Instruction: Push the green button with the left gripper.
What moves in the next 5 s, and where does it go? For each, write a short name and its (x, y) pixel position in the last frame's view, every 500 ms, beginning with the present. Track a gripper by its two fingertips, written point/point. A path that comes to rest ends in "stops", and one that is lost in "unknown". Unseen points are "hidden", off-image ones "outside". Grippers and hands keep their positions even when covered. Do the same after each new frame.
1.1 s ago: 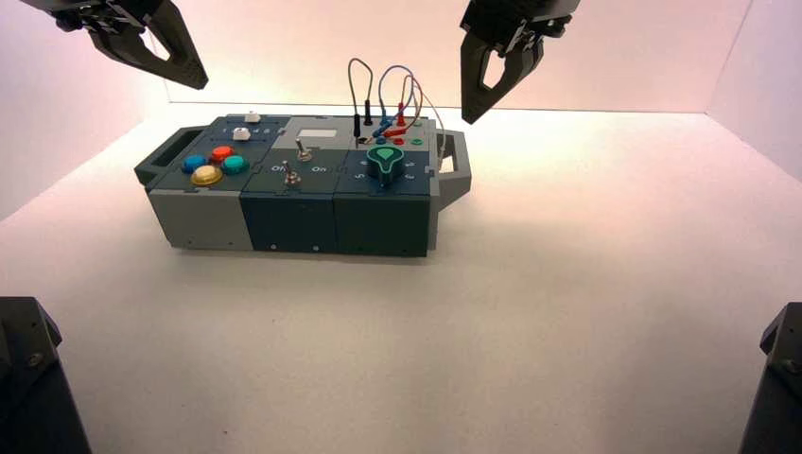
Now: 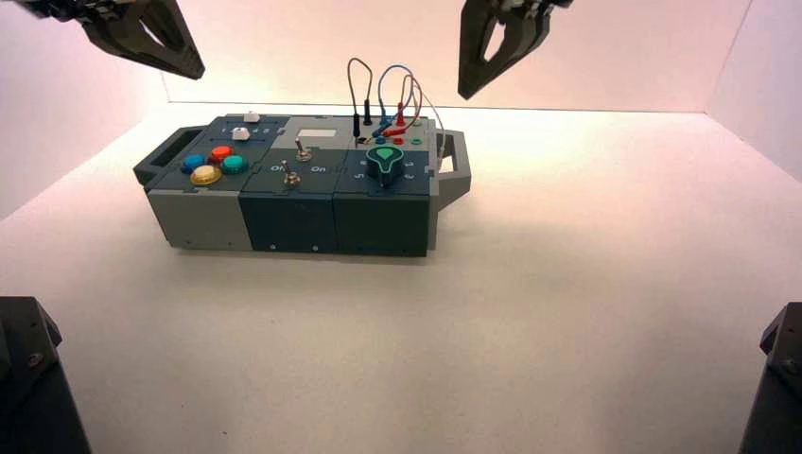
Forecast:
robot's left gripper: (189, 66)/(189, 66) (128, 72)/(129, 72) (160, 89)/(160, 89) (181, 93)/(182, 93) (205, 119)/(206, 119) (217, 131)/(217, 131) (222, 139)/(223, 139) (229, 146)/(229, 146) (233, 150)/(234, 150) (232, 116)/(232, 116) (230, 103)/(230, 103)
robot's right gripper: (470, 81)/(471, 81) (493, 55)/(493, 55) (453, 29)/(453, 29) (451, 15)/(451, 15) (450, 24)/(450, 24) (448, 34)/(449, 34) (449, 33)/(449, 33) (450, 34)/(450, 34) (450, 34)/(450, 35) (460, 41)/(461, 41) (466, 40)/(467, 40)

